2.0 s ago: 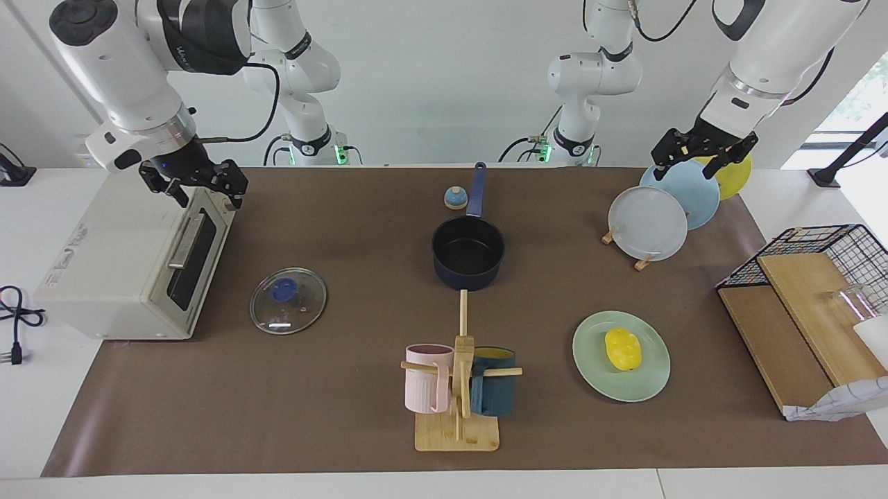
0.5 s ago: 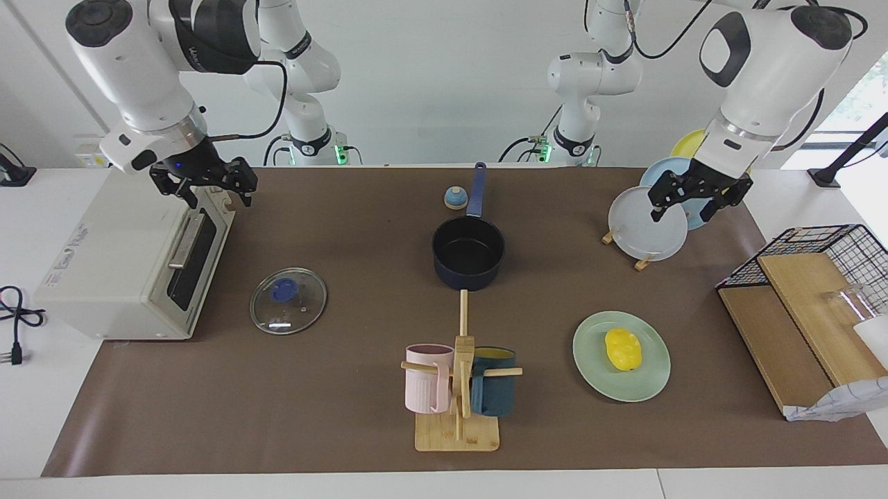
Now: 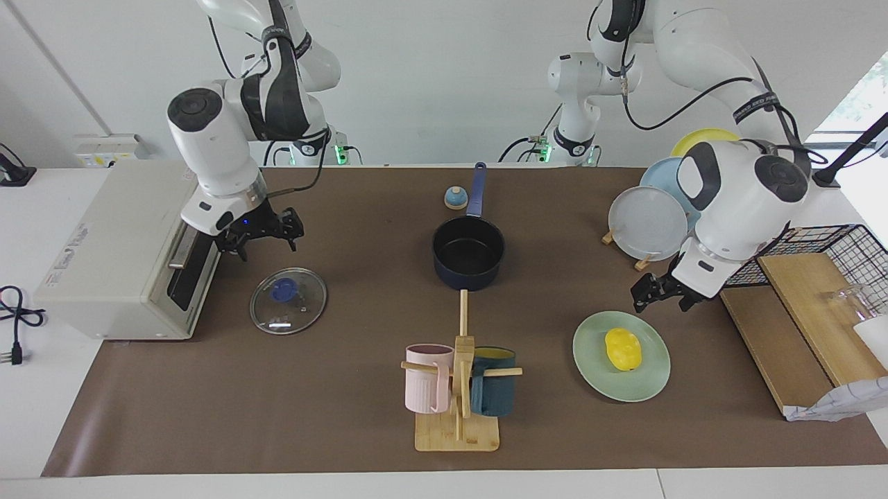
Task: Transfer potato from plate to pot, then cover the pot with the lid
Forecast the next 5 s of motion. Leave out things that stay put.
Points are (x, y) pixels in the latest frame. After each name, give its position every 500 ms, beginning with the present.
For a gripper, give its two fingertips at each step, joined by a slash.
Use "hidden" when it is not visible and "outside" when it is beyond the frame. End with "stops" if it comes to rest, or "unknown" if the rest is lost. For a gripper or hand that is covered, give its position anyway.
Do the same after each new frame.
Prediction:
yellow potato: (623, 348) (623, 348) (624, 349) (629, 350) (607, 307) (551, 237) (493, 238) (478, 248) (470, 251) stops
glass lid with blue knob: (289, 299) (289, 299) (289, 299) (288, 299) (294, 296) (307, 290) stops
robot's left gripper: (639, 312)/(681, 310) (613, 340)/(653, 340) (608, 347)/(649, 347) (613, 350)/(641, 351) (606, 302)/(636, 301) (530, 233)/(559, 233) (474, 240)/(500, 240) (462, 250)/(487, 250) (453, 253)/(477, 253) (454, 254)/(478, 254) (459, 246)/(496, 246)
robot's right gripper: (249, 261)/(293, 252) (267, 289)/(308, 276) (260, 297)/(300, 286) (267, 297)/(299, 288) (270, 296)/(297, 289) (291, 284)/(319, 276) stops

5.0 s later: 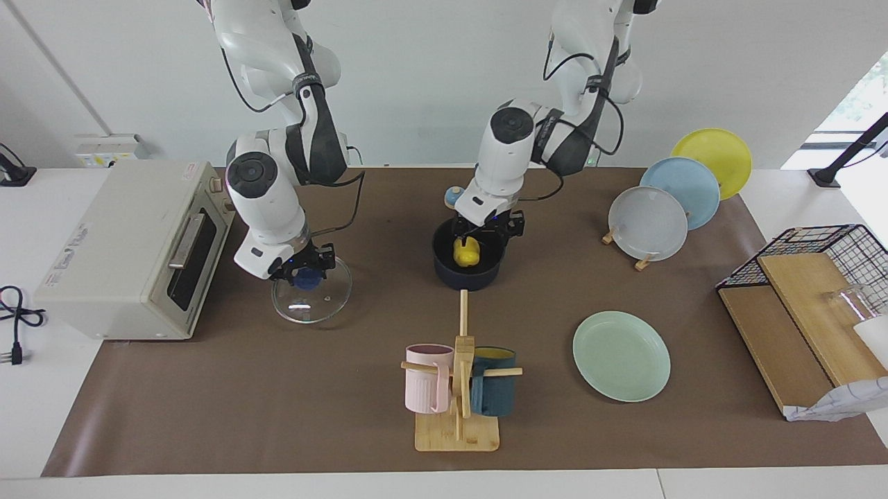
glass lid with blue knob: (311, 288) (351, 267) (431, 220) (457, 220) (461, 227) (465, 235) (468, 240) stops
robot's left gripper: (465, 244)/(502, 244) (592, 210)/(635, 208) (656, 206)/(700, 207) (664, 184)/(710, 186) (681, 180)/(730, 179) (681, 180)/(729, 178) (676, 181)/(724, 181) (673, 181)/(721, 181) (670, 181)/(718, 181) stops
robot's right gripper: (294, 282)/(322, 277) (350, 251)/(379, 246) (424, 210)/(452, 206) (446, 214)/(472, 209) (453, 227)/(478, 222) (455, 230)/(480, 224) (456, 235)/(481, 229) (458, 238)/(483, 233) (457, 239)/(484, 233) (450, 233)/(488, 225) (360, 205)/(409, 200)

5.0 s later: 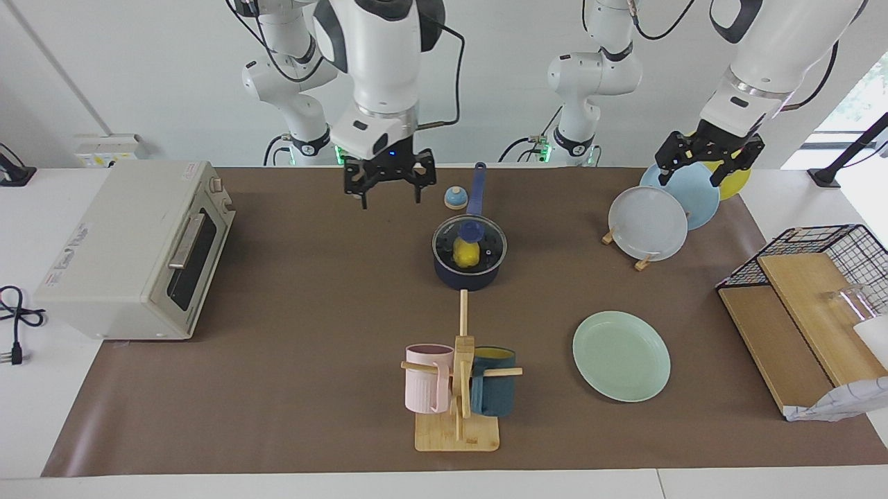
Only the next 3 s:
robot's right gripper: (367, 206)/(416, 201) (238, 210)/(291, 206) (203, 218)/(253, 218) (182, 202)/(233, 204) (184, 203)/(235, 205) (198, 198)/(249, 198) (198, 198)/(249, 198)

